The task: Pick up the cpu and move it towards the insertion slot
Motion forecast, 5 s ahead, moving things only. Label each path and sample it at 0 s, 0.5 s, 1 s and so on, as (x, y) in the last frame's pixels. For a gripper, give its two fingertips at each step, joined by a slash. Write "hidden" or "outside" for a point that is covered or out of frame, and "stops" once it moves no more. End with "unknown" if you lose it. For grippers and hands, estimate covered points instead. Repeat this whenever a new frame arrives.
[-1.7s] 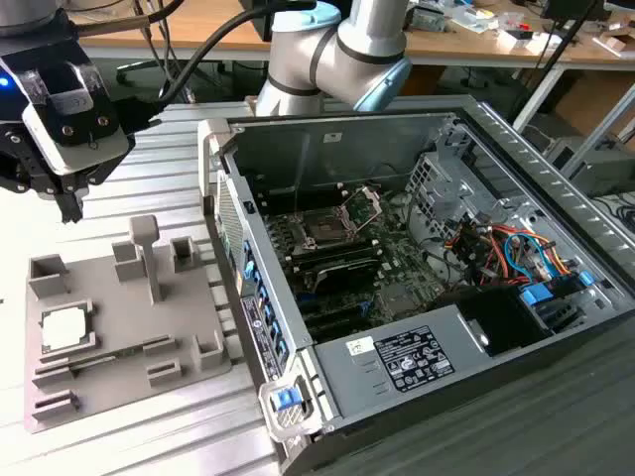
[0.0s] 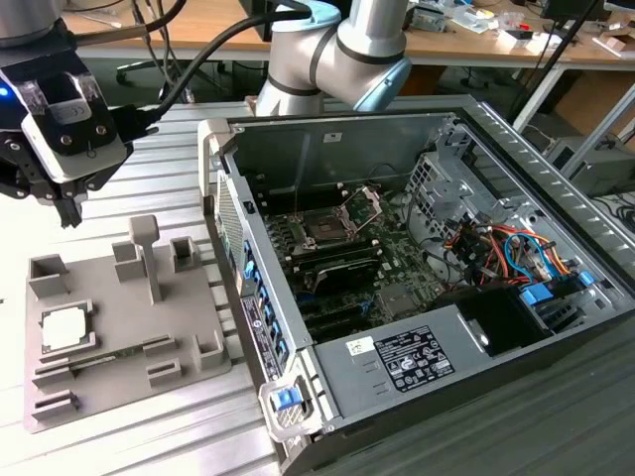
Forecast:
gripper: (80, 224)/(80, 224) (79, 227)/(78, 227) (78, 229)/(77, 230) (77, 232)/(76, 232) (75, 235)/(75, 235) (75, 238)/(74, 238) (75, 240)/(75, 240) (75, 242)/(74, 243) (74, 246)/(73, 246) (72, 251)/(71, 251) (71, 254)/(70, 254)

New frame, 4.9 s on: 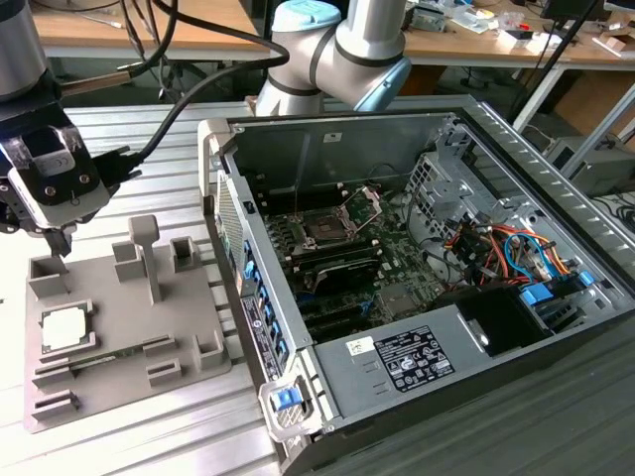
gripper: (71, 254)/(70, 254) (71, 258)/(70, 259) (71, 262)/(70, 262) (71, 266)/(71, 266) (72, 270)/(71, 270) (74, 275)/(73, 275) (74, 277)/(73, 277) (75, 282)/(74, 282) (77, 288)/(76, 288) (78, 294)/(78, 294) (80, 298)/(79, 298)

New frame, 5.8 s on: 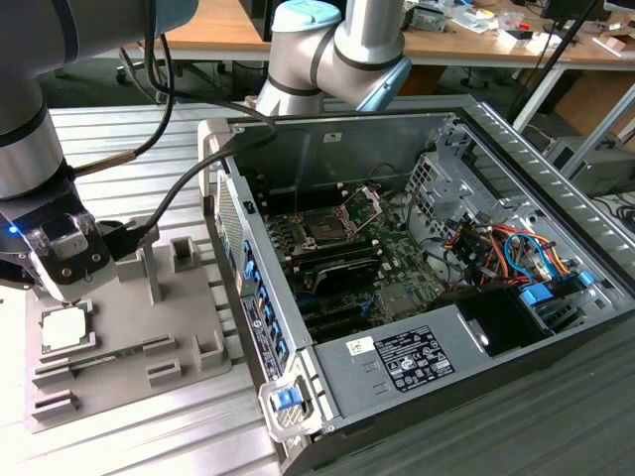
gripper: (81, 302)/(81, 302) (78, 303)/(78, 304) (75, 305)/(75, 305) (74, 306)/(74, 306) (74, 306)/(74, 306) (75, 307)/(74, 307) (74, 309)/(74, 309) (74, 311)/(74, 312) (76, 314)/(75, 315) stops

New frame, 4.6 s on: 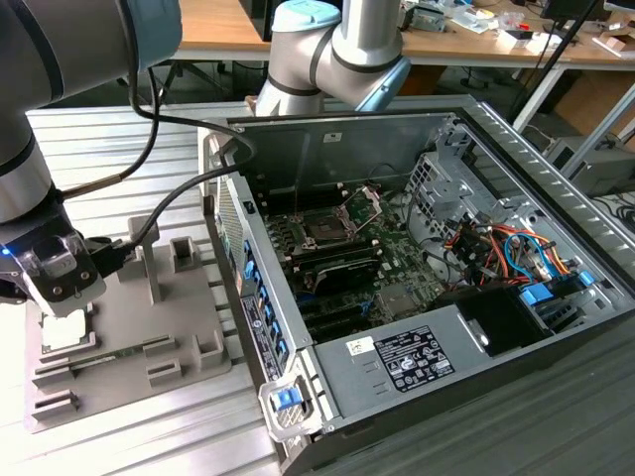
gripper: (73, 314)/(72, 314) (74, 318)/(74, 318) (76, 322)/(75, 322) (78, 325)/(77, 325) (79, 328)/(78, 328) (80, 329)/(79, 329) (80, 329)/(79, 330) (89, 327)/(70, 332) (99, 323)/(59, 334) (105, 321)/(51, 336) (105, 321)/(51, 336)

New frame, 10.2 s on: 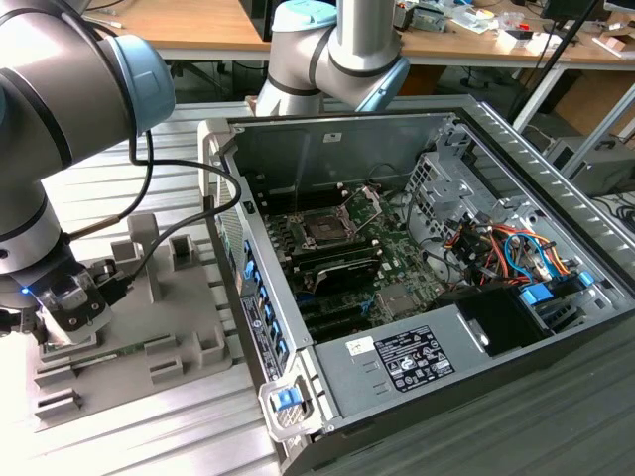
silver square CPU: (65, 327) (65, 327) (65, 327) (65, 326) (65, 325) (63, 323) (61, 321) (59, 318) (58, 316) (56, 314) (54, 311)
gripper: (98, 328)/(55, 342) (97, 328)/(56, 342) (97, 328)/(56, 342) (97, 328)/(56, 342) (96, 326)/(54, 340) (95, 324)/(53, 338) (94, 321)/(51, 335) (93, 319)/(50, 333) (92, 317)/(49, 331) stops

